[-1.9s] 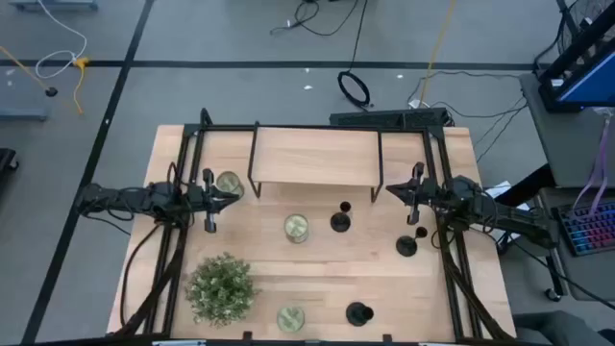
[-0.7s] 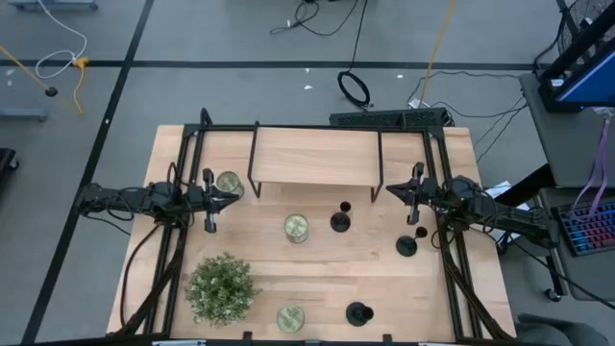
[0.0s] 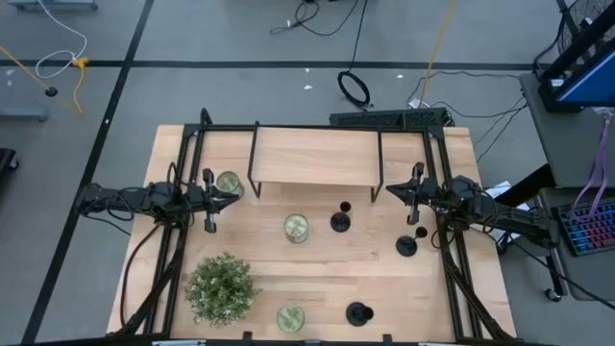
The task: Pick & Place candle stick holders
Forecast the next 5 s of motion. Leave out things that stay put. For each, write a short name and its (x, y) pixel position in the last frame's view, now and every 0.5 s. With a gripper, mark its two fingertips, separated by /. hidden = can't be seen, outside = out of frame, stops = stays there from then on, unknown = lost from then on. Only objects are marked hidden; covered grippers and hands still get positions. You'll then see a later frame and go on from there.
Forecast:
robot's left gripper: (239, 197)/(240, 199) (239, 197)/(240, 199) (239, 197)/(240, 199) (239, 197)/(240, 199) (239, 197)/(240, 199) (239, 197)/(240, 199) (239, 197)/(240, 199) (239, 196)/(239, 198) (239, 196)/(239, 198) (238, 194)/(238, 196) (229, 185)/(229, 187)
robot's right gripper: (386, 190)/(386, 190) (386, 190)/(386, 190) (386, 190)/(386, 190) (386, 190)/(386, 190) (386, 190)/(386, 190) (386, 190)/(386, 190) (386, 190)/(386, 190) (386, 190)/(386, 190) (394, 181)/(394, 181) (405, 176)/(405, 176) (416, 188)/(415, 176)

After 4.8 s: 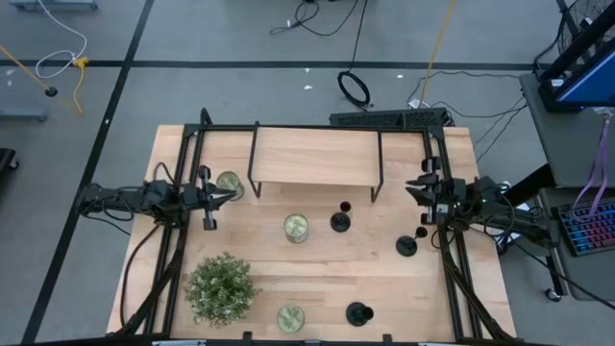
black candlestick holder: (410, 242) (410, 242) (410, 242) (410, 242) (410, 242) (410, 242) (410, 241) (408, 239) (402, 233) (393, 212) (380, 175)
robot's left gripper: (236, 192)/(236, 194) (224, 176)/(224, 179) (238, 166)/(241, 177) (240, 164)/(245, 179) stops
robot's right gripper: (410, 186)/(410, 182) (417, 203)/(412, 185) (413, 219)/(405, 204) (410, 233)/(400, 220) (408, 244)/(398, 231) (404, 242)/(396, 230) (400, 240)/(393, 228) (394, 237)/(391, 233) (385, 220)/(383, 215) (388, 197)/(387, 190) (362, 145)/(364, 139)

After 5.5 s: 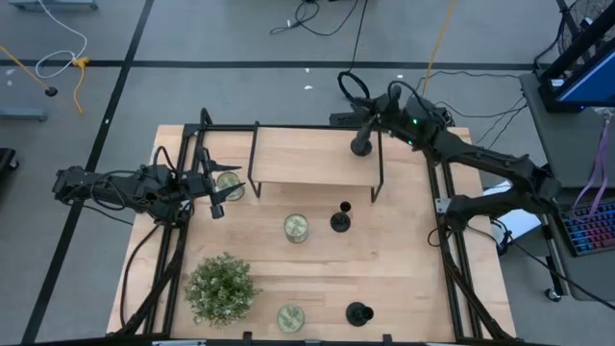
black candlestick holder: (341, 217) (341, 217) (341, 217) (341, 217) (341, 217) (341, 217) (341, 217) (341, 217) (341, 217) (335, 199) (325, 168)
robot's left gripper: (242, 167)/(246, 182) (244, 169)/(247, 184) (244, 169)/(247, 184) (244, 169)/(247, 184) (244, 169)/(247, 184) (244, 169)/(247, 184) (244, 169)/(247, 184) (253, 191)/(252, 206) (267, 196)/(266, 211) stops
robot's right gripper: (351, 102)/(354, 98) (352, 97)/(356, 94) (351, 99)/(356, 93) (355, 100)/(366, 86) (357, 170)/(356, 149) (358, 222)/(354, 204) (353, 226)/(351, 209) (344, 223)/(345, 207) (336, 215)/(338, 203) (336, 211)/(336, 209) (326, 176)/(326, 174)

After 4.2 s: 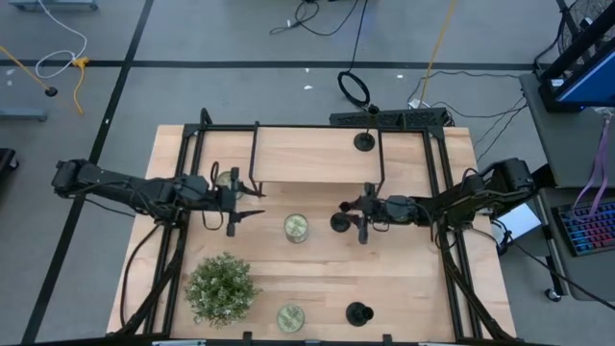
black candlestick holder: (341, 217) (331, 186) (321, 155) (313, 130) stops
robot's right gripper: (337, 212)/(337, 207) (341, 202)/(341, 201) (316, 135)/(317, 134) (306, 119)/(307, 118) (309, 117)/(310, 115) (307, 119)/(312, 116) (303, 127)/(312, 119) (320, 153)/(329, 142) (361, 258)/(358, 244) (370, 291)/(363, 279) (368, 313)/(358, 301)

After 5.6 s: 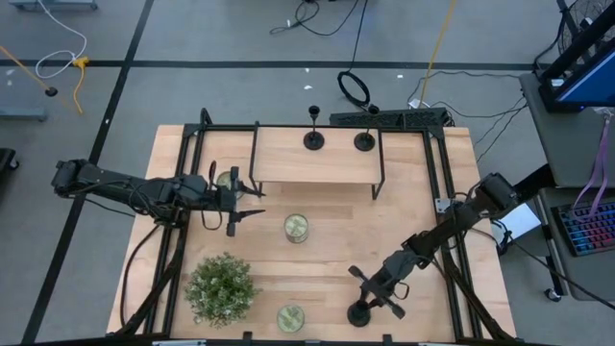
black candlestick holder: (359, 312) (329, 241) (314, 208) (316, 209) (316, 210) (303, 200) (281, 152) (280, 140) (279, 128) stops
robot's left gripper: (266, 195)/(266, 210) (270, 192)/(270, 207) (300, 195)/(301, 209) (323, 201)/(324, 211) (323, 208)/(323, 209) (309, 197)/(309, 198) (286, 147)/(286, 148) (281, 122)/(281, 123) (284, 126)/(286, 129) (277, 125)/(280, 128) (267, 132)/(269, 135)
robot's right gripper: (355, 316)/(355, 315) (327, 240)/(327, 239) (311, 202)/(311, 201) (312, 202)/(312, 202) (312, 204)/(312, 200) (313, 208)/(315, 196) (316, 207)/(318, 196) stops

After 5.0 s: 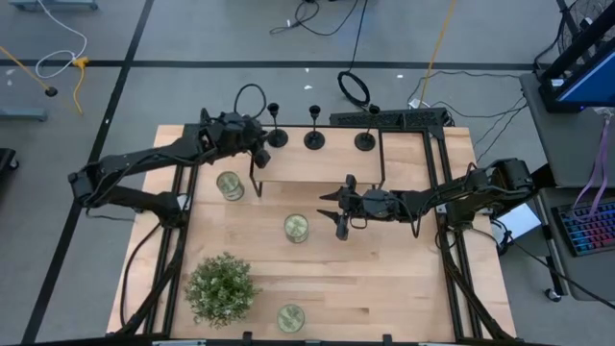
pale green glass candle holder: (230, 185) (230, 185) (230, 185) (230, 185) (230, 185) (231, 185) (248, 188) (260, 182) (268, 172) (276, 162) (278, 161)
robot's left gripper: (267, 132)/(269, 135) (239, 139)/(244, 145) (223, 178)/(229, 185) (229, 184)/(233, 191) (230, 188)/(234, 193) (235, 193)/(235, 194) (240, 187)/(240, 187) (274, 189)/(274, 189) (280, 165)/(280, 165) stops

